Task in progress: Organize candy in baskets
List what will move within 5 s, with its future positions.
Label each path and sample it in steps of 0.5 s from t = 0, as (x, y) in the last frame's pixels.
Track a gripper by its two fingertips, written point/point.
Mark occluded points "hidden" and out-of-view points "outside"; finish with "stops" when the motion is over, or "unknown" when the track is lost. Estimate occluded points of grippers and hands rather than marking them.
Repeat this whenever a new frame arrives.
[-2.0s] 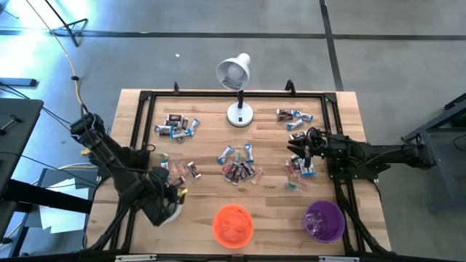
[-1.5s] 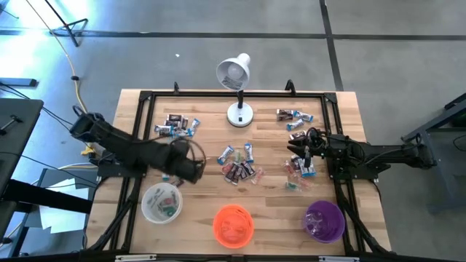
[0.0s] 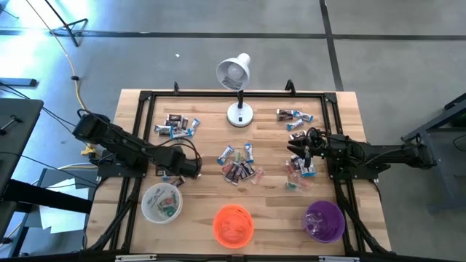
robot's left gripper: (179, 171)/(186, 170) (181, 171)/(187, 171) (185, 171)/(185, 171) (171, 178)/(172, 178) (156, 197)/(161, 197) (166, 164)/(172, 165) (170, 151)/(176, 150) (164, 158)/(169, 157) (160, 157)/(165, 155) (160, 156)/(166, 154) (172, 155)/(173, 155)

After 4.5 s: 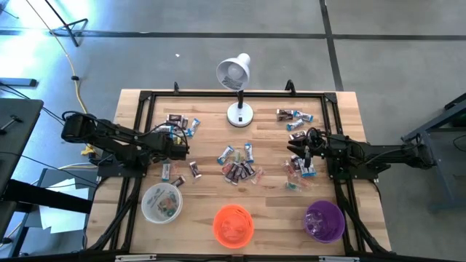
robot's left gripper: (160, 156)/(166, 154) (172, 155)/(173, 155) (165, 154)/(166, 154) (155, 187)/(156, 187) (156, 192)/(163, 194) (171, 166)/(179, 167) (176, 161)/(183, 162) (176, 163)/(183, 165) (173, 168)/(179, 169) (171, 170)/(178, 171) (179, 172)/(184, 172)

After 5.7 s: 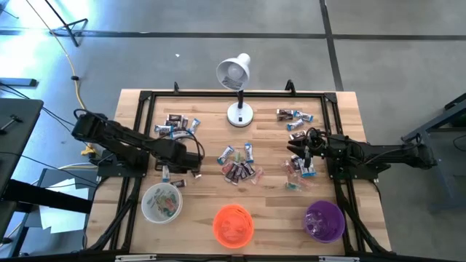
white bowl: (162, 203) (162, 203) (162, 203) (162, 203) (162, 203) (162, 204) (162, 204) (159, 220) (158, 224) stops
pink wrapped candy: (166, 206) (166, 206) hidden hidden (166, 206) (166, 207) (166, 207) (163, 223) (162, 226) stops
green wrapped candy: (162, 199) (162, 199) hidden hidden hidden hidden (162, 201) (159, 216) (158, 220) stops
pink wrapped candy: hidden hidden hidden hidden hidden hidden (168, 207) (166, 223) (165, 227) stops
robot's left gripper: (181, 171)/(181, 171) (179, 174)/(179, 174) (155, 198)/(159, 199) (161, 185)/(167, 187) (161, 170)/(167, 171) (160, 180)/(167, 181) (160, 180)/(166, 180) (162, 197)/(169, 197) (160, 191)/(166, 191) (162, 179)/(169, 179) (165, 171)/(172, 170)

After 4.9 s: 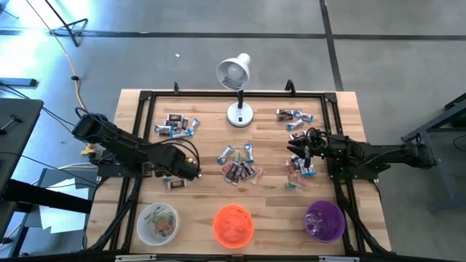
blue and white candy bar: (165, 172) (165, 172) (166, 172) (163, 169) hidden (221, 192) (226, 210) (231, 220) stops
robot's left gripper: (164, 171)/(171, 170) (159, 170)/(168, 170) (161, 171)/(168, 171) (163, 168)/(164, 168) (189, 163)/(190, 164) (217, 187)/(218, 188) (228, 216)/(228, 218) (226, 205)/(230, 212) (195, 157)/(200, 163) (180, 133)/(185, 138) (174, 132)/(178, 137)

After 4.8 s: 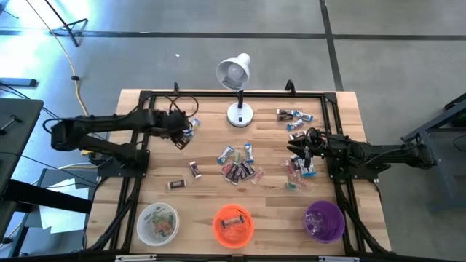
blue and white candy bar: (181, 133) (181, 133) (181, 133) (181, 133) (181, 134) (184, 138) (184, 138) (185, 139) (193, 144) (212, 168) (229, 205)
robot's left gripper: (175, 129)/(179, 133) (178, 128)/(181, 133) (178, 132)/(182, 137) (178, 133)/(181, 135) (179, 133)/(181, 135) (185, 134)/(188, 138) (182, 139)/(185, 144) (185, 138)/(187, 141) (191, 146)/(193, 149) (214, 169)/(214, 171) (229, 209)/(229, 212)

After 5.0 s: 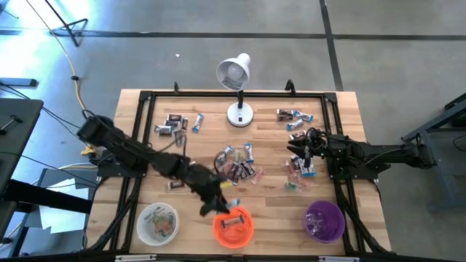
blue and white candy bar: (229, 205) (233, 226) stops
blue and white candy bar: (197, 123) (197, 123) (197, 123) (197, 123) hidden (197, 123) (199, 123) (203, 127) (207, 136) (215, 155) (229, 188)
robot's left gripper: (229, 209)/(229, 212) (232, 218)/(233, 224) (223, 196)/(225, 203) (205, 146)/(209, 152) (199, 127)/(205, 134) (192, 118)/(200, 125) (194, 126)/(199, 131) (196, 128)/(197, 129) (200, 131)/(200, 132) (213, 157)/(213, 158) (224, 195)/(224, 196)

